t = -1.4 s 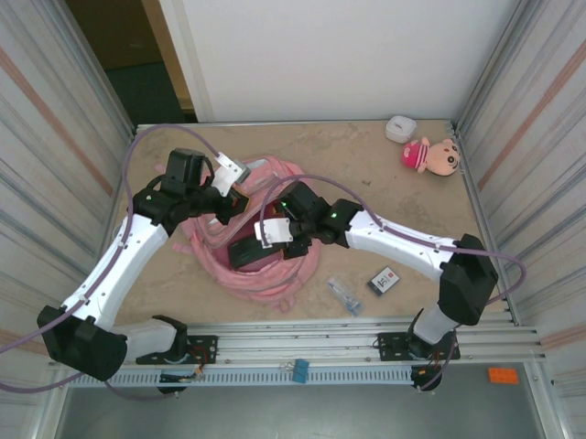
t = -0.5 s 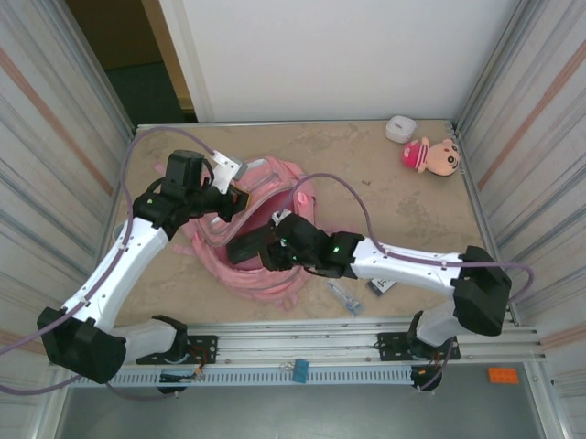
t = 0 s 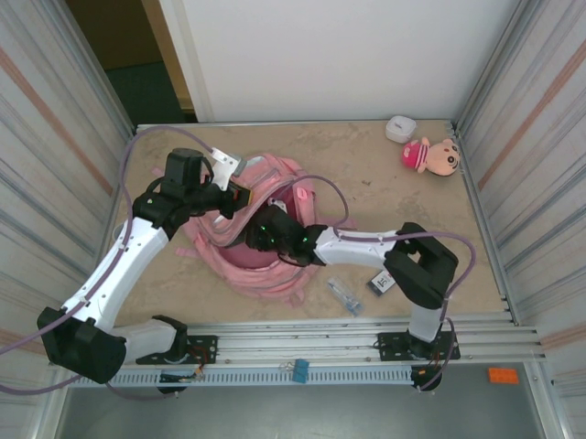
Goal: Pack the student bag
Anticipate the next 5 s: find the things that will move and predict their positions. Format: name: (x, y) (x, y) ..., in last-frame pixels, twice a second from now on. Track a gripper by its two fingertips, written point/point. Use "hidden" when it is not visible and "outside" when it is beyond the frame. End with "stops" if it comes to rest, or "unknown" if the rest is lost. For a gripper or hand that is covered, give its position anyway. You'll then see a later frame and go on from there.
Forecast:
black pencil case: (251, 232) (252, 225) (254, 218) (255, 211) (255, 211) (255, 211) (255, 211) (255, 211) (255, 211) (255, 211) hidden
clear blue stationery case: (345, 296) (345, 296) (345, 296) (345, 296) (348, 294) (350, 293) (353, 290) (343, 263) (308, 230) (275, 234) hidden
robot's left gripper: (251, 191)/(251, 191) (250, 188)/(250, 188) (249, 192)/(249, 192) (249, 193)/(249, 194) (249, 193)/(249, 193) (249, 193)/(249, 193) (249, 194)/(249, 194) (249, 194)/(249, 194) (249, 193)/(249, 193) (250, 194)/(251, 194) (277, 222)/(277, 222)
robot's right gripper: (250, 232)/(261, 233) (259, 224)/(275, 225) (341, 236)/(361, 244) (333, 297)/(364, 290) (337, 294)/(366, 287) (343, 292)/(368, 290) (344, 291)/(361, 289) (339, 259)/(353, 259) (293, 224)/(304, 231) (271, 216)/(286, 233) (329, 213)/(342, 227)

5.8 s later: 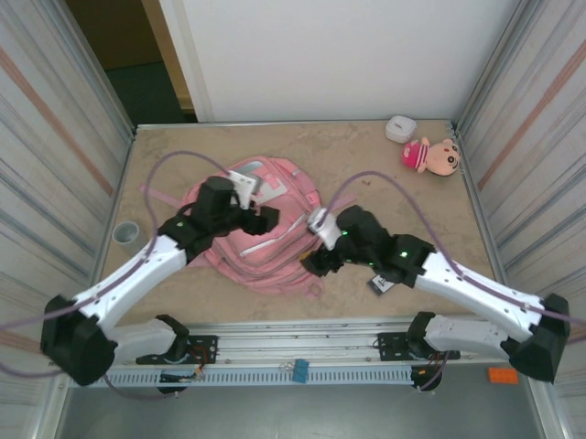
pink backpack: (259, 223) (257, 221) (260, 217) (262, 214) (263, 210) (257, 206) (255, 206) (258, 209) stops
robot's left gripper: (256, 203)/(278, 211) (210, 236)/(232, 231) (214, 237)/(233, 235) (224, 252)/(237, 248) (238, 245)/(241, 245) (241, 243)/(242, 243) (272, 241)/(272, 241) (264, 241)/(264, 242) (268, 243)/(268, 244) (269, 245)/(269, 245) (281, 235)/(291, 240)
robot's right gripper: (302, 254)/(318, 231) (285, 284)/(280, 261) (288, 248)/(287, 247) (295, 239)/(295, 238) (298, 231)/(298, 230) (294, 225)/(294, 224) (294, 223)/(295, 221) (322, 225)/(346, 219) (315, 233)/(334, 241) (315, 231)/(316, 231) (308, 230)/(308, 231)

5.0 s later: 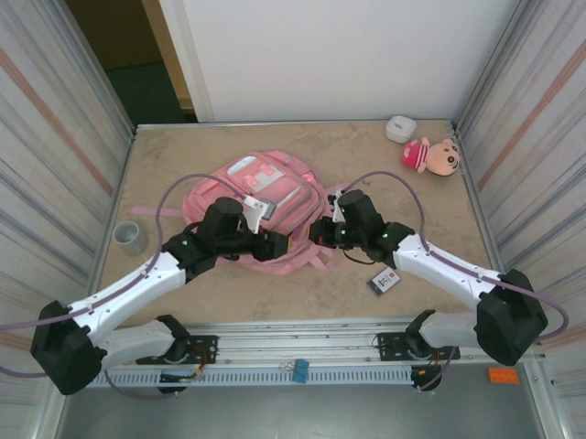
pink backpack: (258, 212) (261, 216) (264, 219) (265, 221) stops
robot's left gripper: (281, 236)/(291, 241) (253, 224)/(267, 244) (269, 233)/(278, 255) (272, 242)/(272, 242) (269, 238)/(270, 239) (269, 238)/(270, 238) (262, 236)/(263, 237) (265, 236)/(265, 237) (264, 230)/(265, 231) (266, 231)/(274, 247) (279, 246)/(281, 253)
robot's right gripper: (308, 230)/(308, 230) (318, 237)/(318, 237) (318, 240)/(318, 240) (317, 240)/(329, 235) (295, 264)/(308, 252) (292, 256)/(294, 254) (321, 239)/(323, 238) (279, 262)/(291, 250) (291, 247)/(292, 246) (294, 254)/(295, 253) (294, 254)/(295, 253)

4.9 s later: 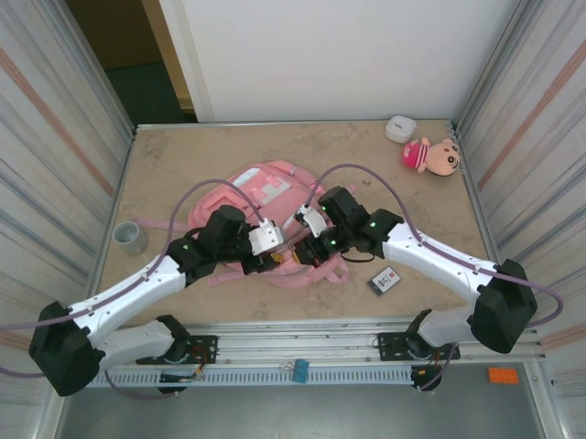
pink backpack: (266, 223) (266, 224) (266, 224) (266, 224) (266, 224) (266, 225) (266, 230) (264, 234) stops
robot's left gripper: (275, 239)/(281, 256) (279, 250)/(280, 252) (281, 252)/(282, 254) (284, 252)/(286, 254) (286, 251)/(287, 253) (281, 248)/(282, 249) (270, 244)/(279, 264) (292, 250)/(294, 254) (282, 256)/(282, 256) stops
robot's right gripper: (294, 255)/(294, 254) (290, 251)/(296, 248) (286, 255)/(297, 250) (284, 255)/(298, 249) (298, 248)/(304, 247) (307, 240)/(309, 239) (307, 254)/(307, 254) (305, 255)/(305, 255) (309, 258)/(315, 256) (290, 261)/(302, 256) (295, 265)/(295, 265)

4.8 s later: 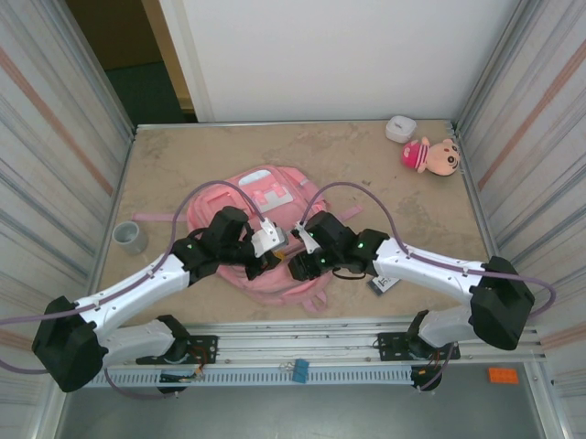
pink backpack: (263, 235) (263, 235) (263, 234) (263, 236) (261, 240) (259, 244) (258, 246) stops
robot's left gripper: (283, 255)/(283, 255) (279, 240)/(286, 259) (288, 251)/(289, 253) (277, 253)/(278, 254) (269, 239)/(279, 265) (290, 248)/(293, 256) (282, 257)/(282, 258) (272, 262)/(272, 264) (267, 265)/(268, 266) stops
robot's right gripper: (290, 268)/(298, 264) (297, 262)/(297, 261) (304, 256)/(304, 256) (330, 239)/(331, 239) (320, 249)/(320, 249) (315, 252)/(315, 252) (326, 238)/(326, 238) (314, 257)/(324, 247) (301, 262)/(306, 250) (314, 239)/(314, 239) (302, 254)/(306, 243)

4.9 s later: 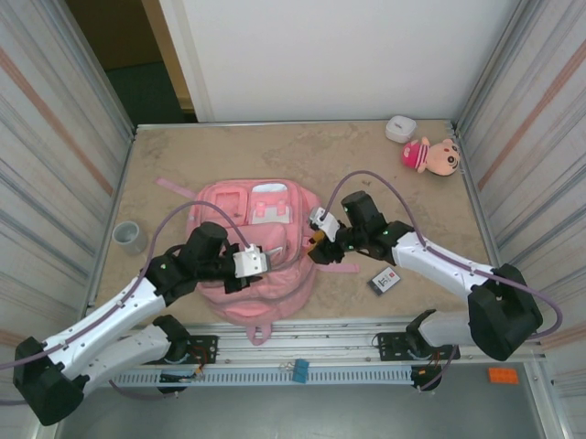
robot's left gripper: (266, 268)/(266, 269) (266, 268)/(266, 270) (267, 268)/(267, 269) (267, 266)/(267, 268) (265, 263)/(265, 265) (250, 249)/(258, 271) (238, 258)/(242, 276) (234, 262)/(234, 263) stops
robot's right gripper: (305, 250)/(310, 240) (297, 260)/(300, 248) (295, 262)/(297, 253) (310, 239)/(310, 238) (302, 222)/(302, 222) (303, 235)/(311, 222) (295, 251)/(300, 236) (291, 252)/(295, 234) (278, 251)/(279, 236) (282, 250)/(282, 245) (281, 249)/(281, 243)

